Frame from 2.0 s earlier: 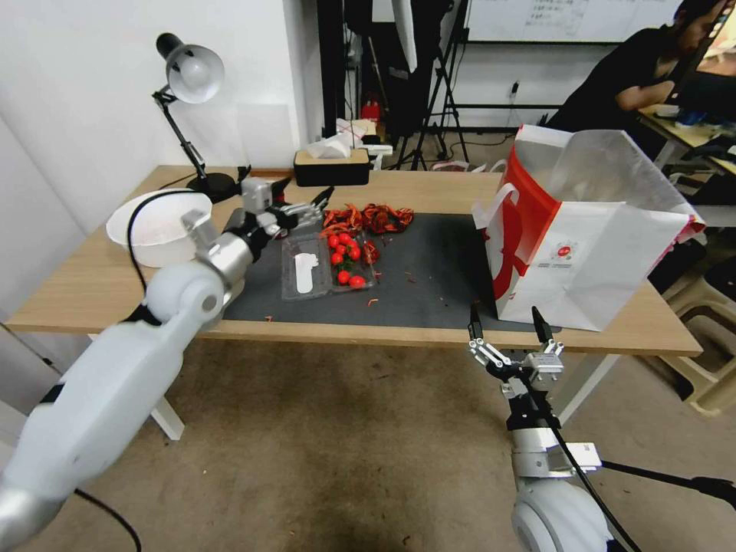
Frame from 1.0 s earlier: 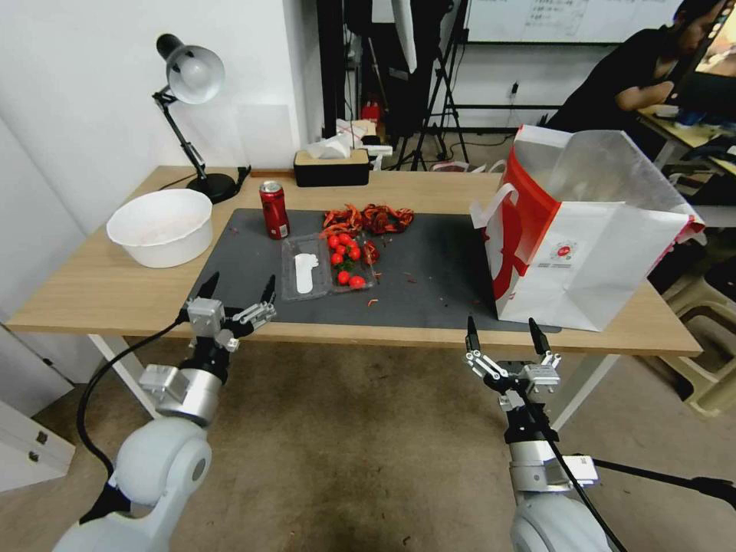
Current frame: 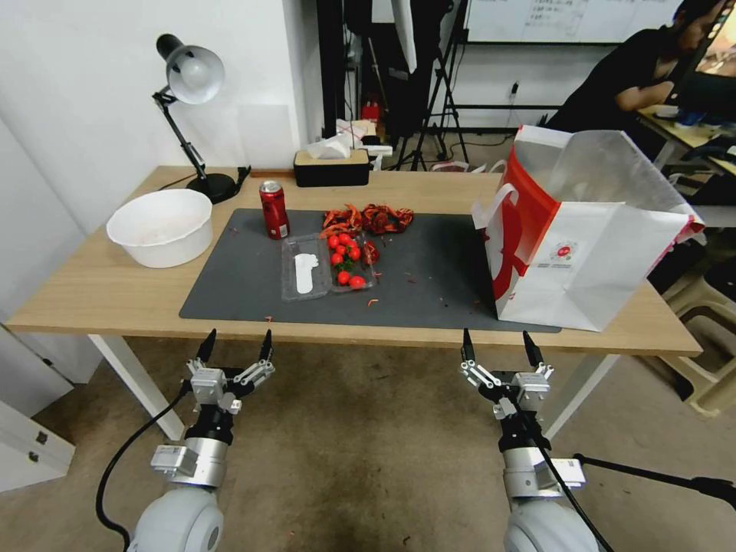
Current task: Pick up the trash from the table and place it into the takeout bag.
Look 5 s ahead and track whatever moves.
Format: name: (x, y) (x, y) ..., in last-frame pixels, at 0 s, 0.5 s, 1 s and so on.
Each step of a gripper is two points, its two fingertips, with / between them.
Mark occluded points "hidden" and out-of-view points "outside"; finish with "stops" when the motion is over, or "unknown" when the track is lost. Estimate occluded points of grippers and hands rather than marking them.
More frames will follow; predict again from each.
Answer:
red soda can: (274, 210) (274, 210) (274, 210) (274, 210) (274, 210) (274, 210) (274, 210) (285, 197) (339, 144) (430, 100) (536, 78)
robot's left gripper: (216, 331)/(269, 331) (217, 332)/(270, 333) (232, 275)/(282, 282) (241, 220)/(283, 225) (252, 208)/(290, 212) (254, 205)/(292, 208) (267, 203)/(287, 205) (270, 205)/(287, 207) (295, 148)/(316, 152) (435, 95)/(459, 106) (506, 67)/(533, 81)

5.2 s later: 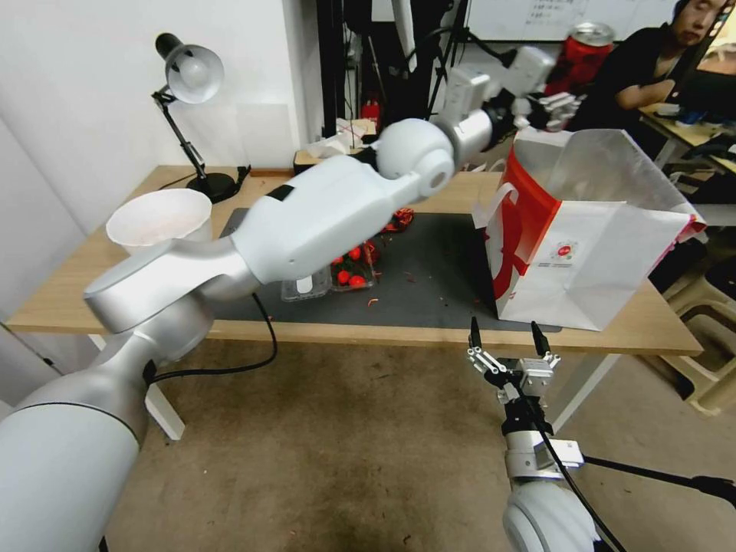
robot's left gripper: (529, 67)/(557, 82) (574, 103)/(619, 129) (524, 78)/(579, 105) (375, 123)/(419, 138) (299, 174)/(340, 183) (257, 198)/(301, 205) (230, 234)/(279, 241) (198, 267)/(251, 270) (202, 301)/(255, 304) (205, 309)/(257, 312) (204, 311)/(256, 315)
robot's right gripper: (530, 323)/(472, 320) (531, 323)/(473, 319) (530, 321)/(473, 318) (528, 321)/(470, 318) (521, 320)/(464, 318) (513, 321)/(456, 320) (515, 326)/(458, 324) (518, 328)/(460, 325) (521, 331)/(463, 327) stops

